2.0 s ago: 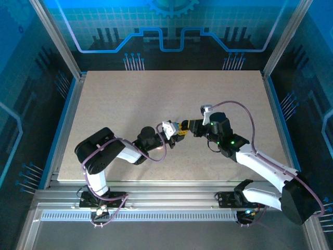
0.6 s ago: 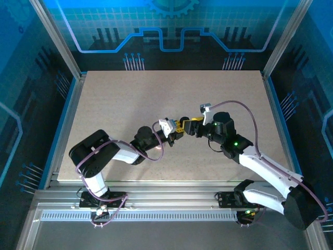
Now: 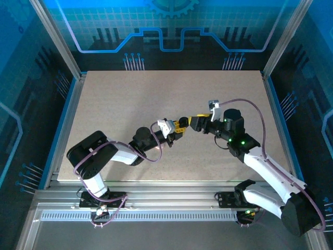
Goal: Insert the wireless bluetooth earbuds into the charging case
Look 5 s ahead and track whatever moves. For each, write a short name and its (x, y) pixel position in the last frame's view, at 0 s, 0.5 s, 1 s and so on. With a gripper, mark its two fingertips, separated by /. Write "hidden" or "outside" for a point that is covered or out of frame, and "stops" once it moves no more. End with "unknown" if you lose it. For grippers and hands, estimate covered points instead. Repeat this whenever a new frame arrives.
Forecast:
black charging case: (183, 123) (184, 124) (184, 124) (184, 124) (184, 124) (184, 124) (184, 124) (183, 126) (182, 131) stops
robot's left gripper: (183, 125)/(185, 128) (184, 126)/(186, 129) (184, 126)/(186, 129) (184, 126)/(186, 129) (184, 126)/(186, 129) (184, 126)/(186, 129) (184, 126)/(185, 129) (183, 128)/(184, 132) (182, 133)/(183, 136) stops
robot's right gripper: (190, 118)/(197, 116) (196, 119)/(203, 118) (192, 119)/(198, 118) (190, 119)/(195, 118) (190, 120)/(195, 119) (191, 121)/(197, 119) (192, 121)/(197, 119) (196, 125)/(202, 120) (199, 126)/(205, 120) (199, 135)/(203, 124) (193, 143)/(197, 129)

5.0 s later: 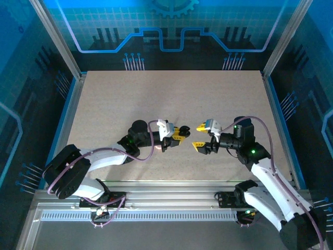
black charging case: (184, 132) (185, 133) (185, 133) (185, 134) (185, 134) (185, 135) (188, 131) (196, 128) (205, 128) (210, 127) (215, 125)
robot's left gripper: (184, 134)/(184, 137) (184, 135)/(185, 138) (184, 136)/(185, 139) (184, 135)/(185, 139) (184, 135)/(185, 138) (184, 135)/(185, 139) (180, 125)/(184, 139) (168, 120)/(178, 133) (168, 118)/(178, 130) stops
robot's right gripper: (193, 143)/(197, 129) (188, 140)/(191, 128) (187, 141)/(188, 131) (190, 142)/(191, 133) (188, 138)/(188, 131) (188, 136)/(188, 132) (191, 131)/(191, 129) (198, 126)/(198, 125) (206, 127)/(207, 126) (213, 125)/(214, 124) (217, 123)/(219, 122)

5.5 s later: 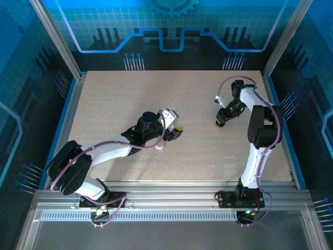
pink charging case: (159, 145) (159, 145) (159, 145) (159, 145) (159, 145) (159, 145) (160, 145) (162, 145) (166, 147) hidden hidden
robot's left gripper: (172, 116)/(181, 127) (168, 116)/(178, 127) (158, 117)/(170, 123) (136, 127)/(149, 125) (118, 135)/(128, 128) (118, 138)/(128, 131) (117, 138)/(127, 131) (117, 138)/(128, 132) (122, 132)/(131, 127) (140, 126)/(148, 127) (156, 126)/(163, 133)
robot's right gripper: (219, 122)/(223, 119) (219, 121)/(225, 118) (219, 116)/(228, 114) (194, 130)/(204, 129) (162, 140)/(173, 137) (155, 146)/(166, 141) (156, 148)/(166, 143) (157, 146)/(166, 143) (164, 145)/(172, 143) (174, 134)/(181, 134) (175, 128)/(181, 129)

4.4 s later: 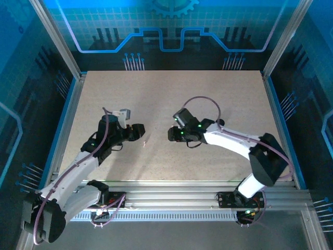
pink charging case: hidden hidden hidden (165, 126) (165, 125) (163, 124) (162, 123) (167, 128) (170, 131) stops
robot's left gripper: (136, 127)/(144, 127) (153, 125)/(160, 131) (165, 129)/(171, 137) (164, 122)/(171, 131) (164, 120)/(170, 126) (164, 121)/(168, 124) (161, 122)/(164, 125) (166, 128)/(169, 131) (170, 130)/(172, 134) stops
robot's right gripper: (171, 136)/(179, 136) (176, 129)/(182, 130) (171, 124)/(176, 125) (167, 123)/(172, 124) (164, 122)/(169, 123) (163, 120)/(169, 121) (167, 120)/(174, 119) (180, 119)/(187, 114) (182, 131)/(184, 120) (178, 133)/(176, 124) (173, 132)/(171, 127)

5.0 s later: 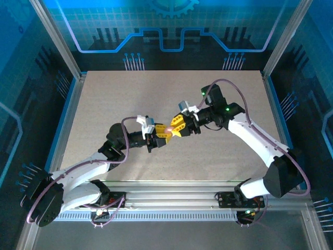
pink charging case: (170, 131) (172, 131) (175, 133) (172, 142) (171, 141) (170, 141) (170, 140) (170, 139) (163, 134) (136, 124) (118, 123)
robot's left gripper: (170, 130)/(172, 135) (170, 128)/(172, 138) (167, 133)/(170, 144) (169, 137)/(171, 149) (170, 140)/(171, 147) (171, 141)/(171, 145) (171, 141)/(171, 145) (170, 140)/(171, 144) (166, 135)/(167, 139) (137, 124)/(140, 125) (117, 125)/(121, 125)
robot's right gripper: (173, 132)/(171, 127) (174, 130)/(174, 128) (178, 133)/(177, 130) (173, 142)/(173, 140) (171, 142)/(171, 140) (172, 143)/(170, 135) (172, 143)/(171, 135) (175, 133)/(175, 126) (179, 127)/(181, 118) (171, 125)/(178, 120) (155, 131)/(164, 130)

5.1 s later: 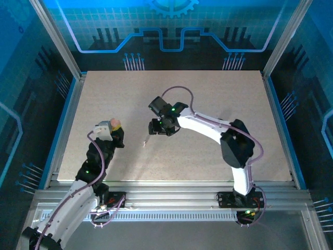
pink charging case: (115, 124) (109, 124) (109, 124) (109, 123) (109, 123) (119, 125) (136, 128) (149, 130) (155, 130) (161, 130) (160, 130)
pink earbud: (145, 143) (145, 143) (145, 143) (145, 143) (145, 143) (151, 146) hidden hidden hidden (166, 131) (161, 131)
robot's left gripper: (116, 125)/(119, 125) (110, 126)/(113, 125) (110, 125)/(113, 124) (110, 125)/(113, 124) (110, 124)/(113, 124) (119, 127)/(122, 127) (139, 131)/(141, 131) (154, 133)/(156, 135) (160, 133)/(162, 135) (162, 132)/(164, 134) (163, 131)/(164, 134)
robot's right gripper: (153, 132)/(162, 133) (145, 138)/(153, 141) (142, 141)/(149, 143) (144, 142)/(147, 143) (146, 142)/(148, 143) (155, 144)/(157, 144) (167, 130)/(170, 131) (174, 122)/(177, 122) (174, 119)/(176, 119) (167, 124)/(168, 123) (162, 128)/(164, 126)

